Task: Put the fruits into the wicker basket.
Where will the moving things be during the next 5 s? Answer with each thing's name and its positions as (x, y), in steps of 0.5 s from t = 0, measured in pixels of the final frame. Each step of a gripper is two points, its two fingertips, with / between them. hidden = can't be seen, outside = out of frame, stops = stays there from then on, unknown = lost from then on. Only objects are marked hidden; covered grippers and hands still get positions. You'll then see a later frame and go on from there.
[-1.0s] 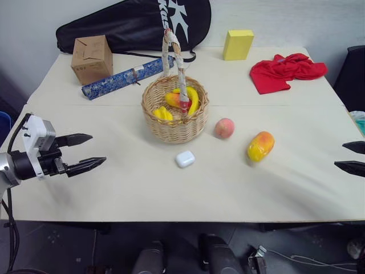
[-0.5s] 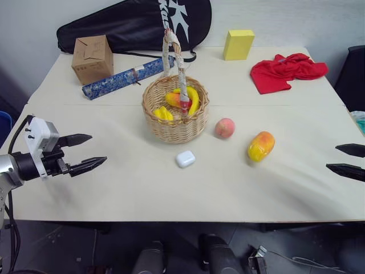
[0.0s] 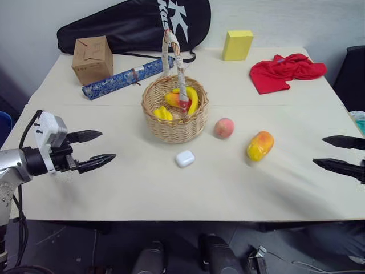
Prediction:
white earbud case: (185, 159) (185, 159) (186, 156) (185, 154) (274, 138) (310, 168) (307, 167) hidden hidden hidden (322, 174)
pink peach: (224, 128) (224, 128) (225, 126) (223, 126) (230, 127) (222, 127) (220, 126) (226, 126) (228, 105) (190, 71) (185, 106)
yellow-orange mango: (261, 146) (261, 146) (262, 145) (259, 144) (266, 147) (258, 144) (255, 143) (262, 145) (259, 143) (258, 143) (269, 146)
wicker basket: (175, 108) (175, 108) (176, 107) (174, 106) (181, 107) (174, 108) (171, 108) (177, 107) (173, 106) (173, 106) (182, 104)
yellow banana: (192, 98) (192, 98) (193, 96) (191, 96) (198, 97) (191, 98) (188, 98) (194, 96) (191, 95) (190, 95) (200, 94)
red-yellow mango: (178, 100) (178, 100) (179, 99) (177, 99) (184, 99) (177, 100) (174, 100) (180, 98) (176, 98) (176, 98) (185, 97)
left gripper: (103, 134)/(116, 155) (130, 150)/(137, 177) (126, 141)/(136, 168) (127, 135)/(137, 161) (159, 128)/(168, 156) (182, 122)/(189, 151) (162, 116)/(171, 144) (153, 115)/(165, 143) (139, 106)/(154, 134) (131, 99)/(149, 126) (137, 100)/(154, 127)
right gripper: (322, 139)/(313, 160) (200, 134)/(193, 159) (185, 141)/(174, 160) (184, 146)/(176, 160) (273, 131)/(261, 144) (302, 162)/(295, 164) (269, 108)/(252, 128) (224, 115)/(213, 131) (225, 103)/(216, 113) (186, 70)/(175, 83) (266, 78)/(248, 98)

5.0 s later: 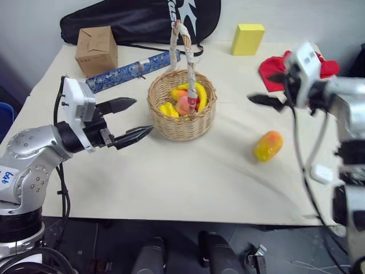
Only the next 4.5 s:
white earbud case: (322, 174) (304, 164) (306, 164) (301, 161) hidden hidden hidden (304, 163) (307, 165) (307, 164)
pink peach: (185, 106) (173, 109) (174, 108) (168, 108) (172, 107) (171, 108) (168, 108) (183, 106) (252, 88) (286, 104)
yellow-orange mango: (269, 146) (253, 142) (254, 142) (242, 117) (184, 66) (178, 91) (175, 91) (190, 89) (262, 67) (292, 86)
wicker basket: (182, 104) (168, 109) (169, 108) (163, 108) (167, 107) (166, 106) (163, 106) (179, 103) (250, 83) (283, 98)
yellow banana: (200, 94) (185, 98) (186, 96) (180, 96) (185, 97) (186, 97) (182, 96) hidden (288, 80) (305, 104)
yellow bell pepper: (168, 111) (156, 115) (157, 114) (151, 115) (155, 114) (154, 113) (151, 113) (165, 110) (231, 87) (268, 100)
red-yellow mango: (185, 97) (172, 101) (173, 100) (167, 100) (170, 99) (169, 98) (166, 99) (181, 96) (251, 76) hidden
left gripper: (137, 100)/(154, 127) (146, 102)/(160, 127) (145, 99)/(161, 125) (155, 108)/(167, 138) (156, 107)/(167, 138) (139, 105)/(154, 135) (129, 98)/(146, 128) (134, 94)/(150, 124) (164, 96)/(175, 127) (178, 100)/(187, 131)
right gripper: (266, 78)/(248, 98) (277, 122)/(281, 151) (246, 130)/(255, 150) (241, 107)/(238, 126) (184, 63)/(175, 75) (210, 63)/(196, 74) (178, 98)/(166, 105) (178, 88)/(170, 94) (266, 60)/(258, 63) (301, 88)/(294, 92)

